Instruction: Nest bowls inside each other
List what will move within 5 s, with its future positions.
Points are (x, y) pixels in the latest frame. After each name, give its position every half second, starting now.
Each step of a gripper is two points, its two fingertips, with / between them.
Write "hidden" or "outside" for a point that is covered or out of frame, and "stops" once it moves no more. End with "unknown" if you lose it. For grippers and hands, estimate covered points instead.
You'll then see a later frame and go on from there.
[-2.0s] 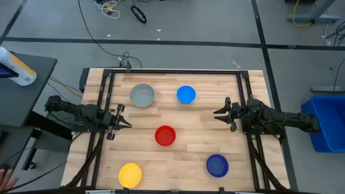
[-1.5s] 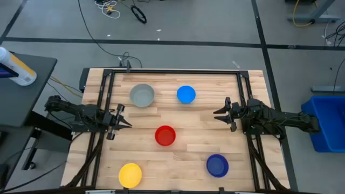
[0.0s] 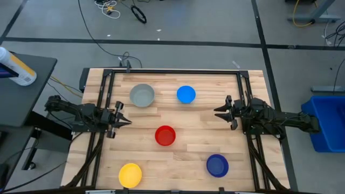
gray bowl: (142, 95) (142, 95) (142, 95) (142, 95) (142, 95) (142, 95) (142, 95) (150, 93) (159, 93) (164, 96) (165, 97)
light blue bowl: (186, 94) (186, 94) (186, 94) (186, 94) (184, 94) (172, 91) (153, 89) (150, 91) (158, 93) (164, 95) (164, 95)
robot's left gripper: (132, 122)/(131, 123) (133, 105)/(133, 106) (132, 103)/(133, 104) (132, 102)/(133, 103) (133, 102)/(133, 103) (130, 98)/(130, 98) (127, 94)/(128, 95) stops
robot's right gripper: (215, 114)/(214, 110) (212, 105)/(214, 101) (197, 105)/(199, 100) (185, 105)/(185, 100) (182, 101)/(182, 100) (168, 95)/(168, 95) (146, 95)/(146, 95) (151, 101)/(151, 101) (163, 104)/(163, 104) (158, 104)/(160, 98) (158, 110)/(160, 103)

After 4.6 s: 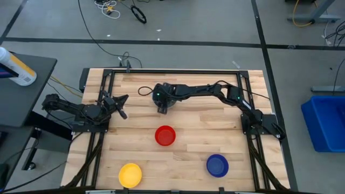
red bowl: (165, 136) (165, 136) (165, 136) (167, 137) (164, 127) (162, 97) (165, 93) (166, 95) (167, 97) (165, 97) (163, 99)
robot's right gripper: (158, 102)/(160, 96) (162, 116)/(163, 109) (168, 130)/(169, 123) (169, 130)/(170, 126) (165, 119)/(165, 119) (163, 85)/(163, 85) (169, 84)/(169, 84) (169, 90)/(169, 90) (166, 90)/(169, 86) (165, 88)/(166, 86) (165, 92)/(166, 90)

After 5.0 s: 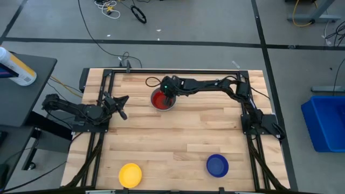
dark blue bowl: (217, 165) (217, 165) (217, 165) (217, 165) (217, 166) (217, 166) (205, 156) (182, 130) (169, 104) (165, 95) (166, 100)
robot's right gripper: (165, 92)/(166, 90) (165, 92)/(168, 86) (188, 121)/(189, 116) (207, 152)/(211, 144) (218, 162)/(223, 154) (216, 160)/(220, 153) (212, 152)/(212, 152) (176, 113)/(176, 113) (167, 84)/(167, 84) (169, 90)/(169, 90) (167, 92)/(167, 92)

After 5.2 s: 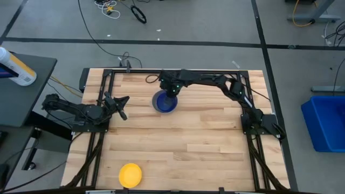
robot's left gripper: (129, 97)/(129, 97) (129, 97)/(129, 97) (129, 97)/(129, 97) (129, 97)/(129, 98) (130, 99)/(132, 101) (132, 100)/(134, 104) (130, 98)/(133, 102) (130, 98)/(133, 101) (137, 121)/(137, 124) (135, 138)/(134, 144) (132, 154)/(130, 161)
robot's right gripper: (169, 96)/(169, 96) (171, 99)/(172, 96) (170, 100)/(173, 94) (167, 94)/(170, 88) (149, 122)/(149, 114) (178, 119)/(179, 111) (210, 119)/(210, 113) (219, 120)/(219, 114) (219, 125)/(218, 119) (219, 128)/(218, 121) (220, 130)/(218, 124)

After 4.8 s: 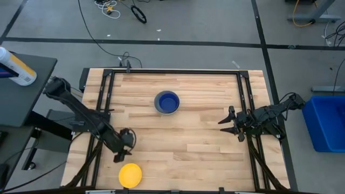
yellow bowl: (130, 176) (130, 176) (133, 173) (135, 169) (148, 151) (161, 113) (166, 101) (166, 103) stops
robot's left gripper: (132, 148)/(131, 155) (132, 156)/(131, 163) (132, 161)/(131, 167) (132, 164)/(132, 165) (150, 141)/(150, 141) (163, 99)/(163, 99) (165, 91)/(165, 91) (167, 94)/(167, 94) (164, 95)/(164, 97) (167, 89)/(168, 97) (163, 89)/(163, 98)

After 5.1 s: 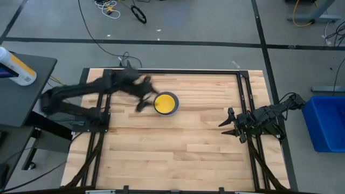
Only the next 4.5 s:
robot's left gripper: (160, 95)/(158, 104) (133, 122)/(128, 132) (132, 126)/(127, 135) (134, 111)/(133, 121) stops

